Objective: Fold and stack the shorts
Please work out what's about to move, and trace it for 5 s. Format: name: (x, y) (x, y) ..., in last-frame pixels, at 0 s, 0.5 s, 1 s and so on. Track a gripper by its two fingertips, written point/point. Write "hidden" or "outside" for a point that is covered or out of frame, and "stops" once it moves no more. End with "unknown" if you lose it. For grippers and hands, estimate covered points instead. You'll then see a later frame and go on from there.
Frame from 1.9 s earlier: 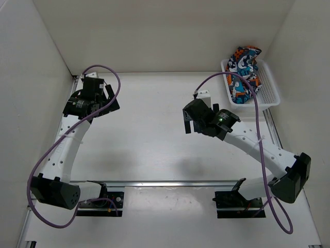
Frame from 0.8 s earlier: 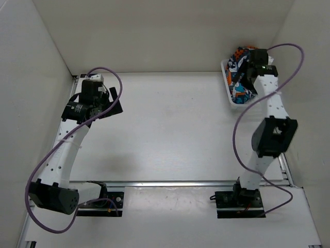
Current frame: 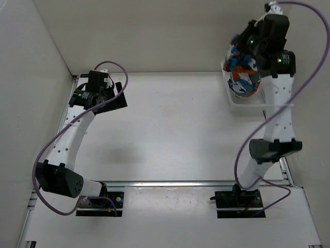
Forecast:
colorful patterned shorts: (243, 68) (189, 136) (184, 147) (184, 148) (184, 147) (149, 97) (146, 111) (141, 114) (141, 114) (149, 120) (159, 127)
robot's left gripper: (108, 109)/(125, 105) (91, 101)/(108, 92) (128, 130)/(142, 126) (150, 165)/(165, 166) (160, 168)/(160, 168) (111, 62)/(111, 62) (152, 112)/(167, 113) (113, 115)/(123, 110) (99, 128)/(107, 120) (99, 129)/(109, 119) (109, 159)/(119, 148)
robot's right gripper: (234, 40)/(234, 40) (192, 84)/(198, 84) (188, 117)/(201, 118) (178, 134)/(192, 135) (181, 130)/(181, 130) (163, 52)/(163, 52) (206, 87)/(215, 90) (190, 124)/(198, 127) (151, 143)/(160, 143) (184, 146)/(184, 146) (207, 145)/(221, 150)

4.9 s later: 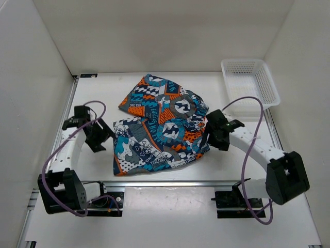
colorful patterned shorts: (159, 127) (159, 127) (159, 125) (159, 123) (158, 122) (161, 117) (161, 117) (161, 117) (161, 117) (161, 112) (163, 96)
robot's left gripper: (106, 149)/(116, 138) (118, 167)/(127, 158) (122, 147)/(124, 145) (117, 129)/(125, 124) (121, 152)/(127, 148) (123, 131)/(132, 127) (111, 155)/(123, 144) (118, 156)/(124, 150) (122, 148)/(122, 148) (122, 147)/(122, 147) (102, 84)/(102, 84)
robot's right gripper: (205, 144)/(219, 148) (200, 150)/(211, 158) (202, 153)/(202, 153) (198, 146)/(198, 146) (200, 146)/(200, 146) (200, 146)/(200, 146) (198, 144)/(198, 144) (199, 145)/(199, 145) (197, 142)/(204, 147) (201, 142)/(201, 142) (211, 92)/(211, 92)

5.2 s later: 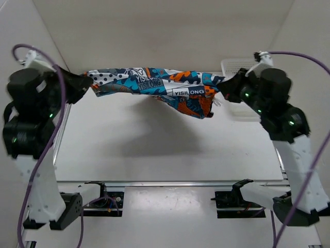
colorful patterned shorts: (164, 88) (156, 116) (154, 132) (158, 132) (159, 124) (166, 134) (174, 144) (173, 144) (173, 144) (175, 144) (178, 143)
robot's left gripper: (90, 77)/(90, 77) (57, 89)/(57, 89) (93, 69)/(93, 69) (112, 84)/(112, 84) (113, 83)/(113, 83) (133, 130)/(133, 130) (146, 161)/(146, 161) (141, 165)/(157, 159) (131, 173)/(145, 167) (144, 170)/(144, 170) (149, 155)/(149, 155)
robot's right gripper: (220, 84)/(220, 84) (249, 99)/(249, 99) (215, 97)/(215, 97) (194, 95)/(194, 95) (196, 91)/(196, 91) (213, 115)/(213, 115) (221, 131)/(221, 131) (215, 128)/(228, 133) (218, 132)/(230, 136) (218, 134)/(219, 134) (220, 122)/(220, 122)

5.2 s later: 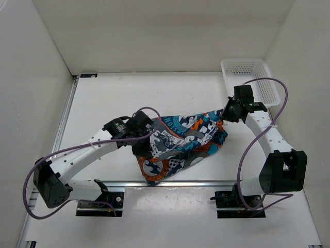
colorful patterned shorts: (179, 143) (177, 145) (177, 146) (174, 141) (164, 131) (163, 131) (165, 130) (174, 127) (176, 124) (163, 126) (160, 125)
robot's left gripper: (151, 156)/(151, 156) (141, 176)/(159, 174) (128, 164)/(142, 158) (138, 149)/(138, 149) (118, 126)/(131, 119) (122, 123)/(134, 118) (122, 125)/(134, 120) (130, 130)/(130, 130) (138, 132)/(138, 132) stops
robot's right gripper: (222, 117)/(222, 117) (217, 126)/(229, 132) (218, 130)/(230, 136) (213, 140)/(220, 144) (212, 136)/(224, 143) (207, 138)/(212, 142) (208, 139)/(209, 139) (220, 127)/(221, 127) (215, 110)/(216, 110) (171, 106)/(171, 106) (153, 114)/(155, 113)

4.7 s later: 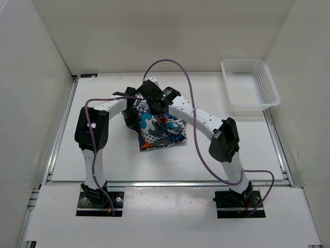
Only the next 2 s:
colorful patterned shorts: (161, 127) (160, 125) (160, 123) (158, 123) (153, 119)
robot's left gripper: (139, 132)/(139, 132) (133, 132)/(135, 131) (132, 113)/(134, 112) (152, 117)/(152, 117) (143, 113)/(144, 112)
robot's right gripper: (158, 110)/(159, 110) (143, 116)/(155, 111) (175, 113)/(176, 113) (194, 123)/(195, 123) (197, 127)/(201, 127)

